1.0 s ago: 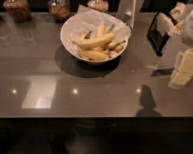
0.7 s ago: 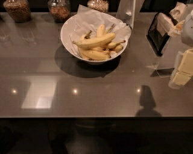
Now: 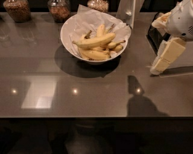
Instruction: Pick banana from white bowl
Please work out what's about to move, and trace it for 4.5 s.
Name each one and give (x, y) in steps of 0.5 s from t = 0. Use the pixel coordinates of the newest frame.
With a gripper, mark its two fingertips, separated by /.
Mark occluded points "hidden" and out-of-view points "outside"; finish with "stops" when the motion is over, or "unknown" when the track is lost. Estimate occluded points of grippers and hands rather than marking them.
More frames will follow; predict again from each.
robot gripper: (153, 72)/(152, 24) (139, 63)/(135, 19) (124, 54)/(118, 13) (116, 54)/(108, 14) (109, 54)/(98, 14) (104, 55)/(92, 21) (99, 54)/(87, 35) (96, 50)/(90, 38) (98, 51)/(93, 41) (100, 49)/(95, 39)

